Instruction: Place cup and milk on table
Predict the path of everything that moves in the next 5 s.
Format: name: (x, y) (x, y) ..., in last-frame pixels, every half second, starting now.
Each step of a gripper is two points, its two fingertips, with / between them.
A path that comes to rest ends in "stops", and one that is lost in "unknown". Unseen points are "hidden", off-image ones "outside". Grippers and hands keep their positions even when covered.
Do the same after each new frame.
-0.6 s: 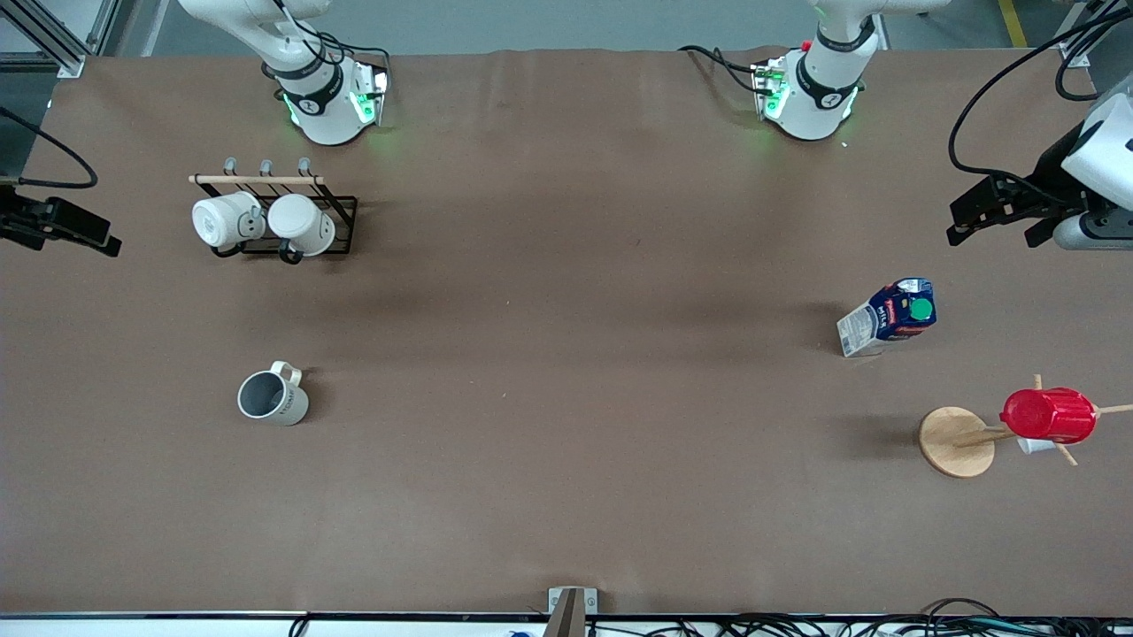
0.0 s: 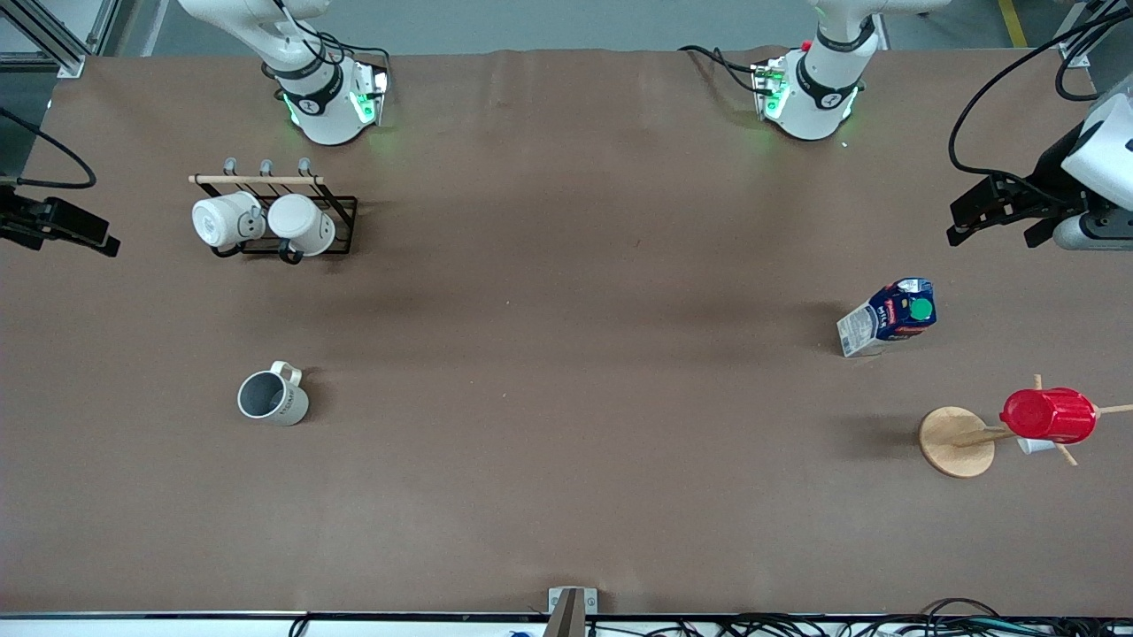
grey mug: (273, 395) (273, 395) (273, 395) (273, 395) (273, 395) (278, 394) (337, 379) (446, 351) (555, 324) (593, 314) (593, 318)
blue and white milk carton: (887, 317) (887, 317) (887, 317) (887, 317) (887, 317) (887, 317) (888, 316) (891, 315) (893, 314) (829, 306) (734, 296)
robot's left gripper: (953, 241)/(1024, 242) (943, 248)/(1013, 248) (919, 287)/(980, 286) (898, 296)/(954, 295) (895, 302)/(949, 301) (890, 304)/(941, 303) (888, 306)/(936, 305) (906, 312)/(922, 312) (918, 304)/(933, 305) (832, 294)/(848, 297) (737, 274)/(751, 276)
robot's right gripper: (45, 243)/(114, 249) (87, 304)/(151, 310) (165, 378)/(218, 377) (203, 391)/(252, 391) (235, 398)/(267, 398) (250, 404)/(252, 404) (325, 381)/(327, 381) (501, 327)/(503, 327) (559, 319)/(561, 319) (571, 311)/(574, 311) (557, 315)/(576, 316)

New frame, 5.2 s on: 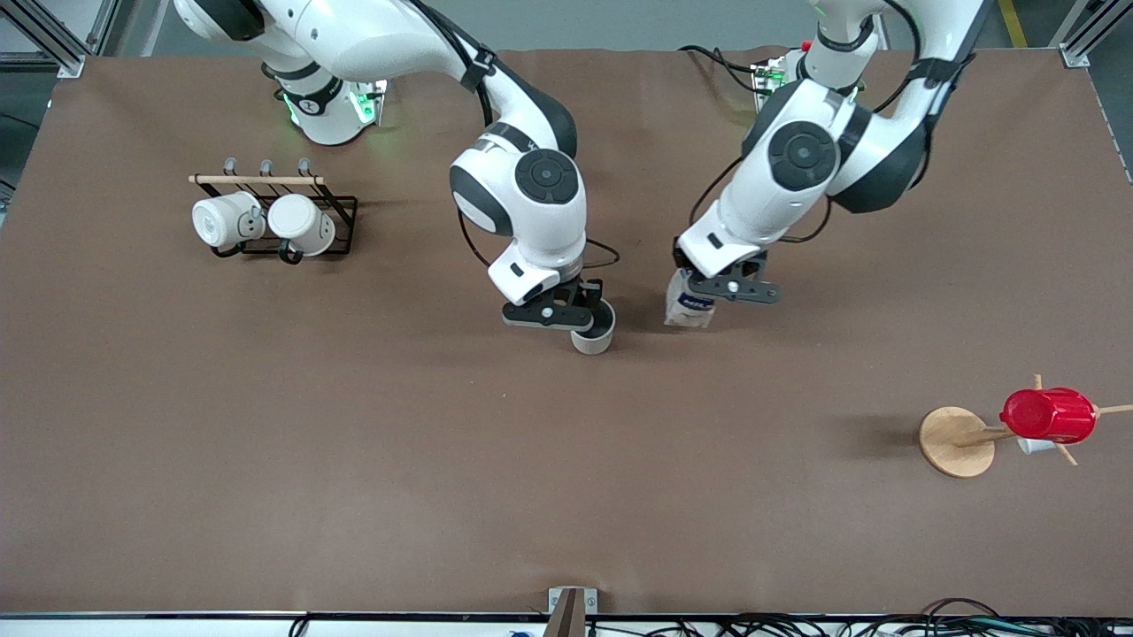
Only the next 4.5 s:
blue and white milk carton: (692, 290) (654, 295) (650, 313) (642, 315) stops
robot's left gripper: (694, 273)/(709, 275) (653, 282)/(667, 283) (648, 302)/(663, 303) (640, 303)/(655, 304) (636, 301)/(652, 303) (629, 302)/(660, 306) (636, 297)/(692, 302) (718, 315)/(779, 314) (877, 287)/(943, 293) (939, 243)/(1010, 247)
robot's right gripper: (538, 311)/(575, 314) (346, 328)/(407, 342) (99, 308)/(167, 327) (30, 260)/(102, 272) (42, 260)/(114, 269) stops

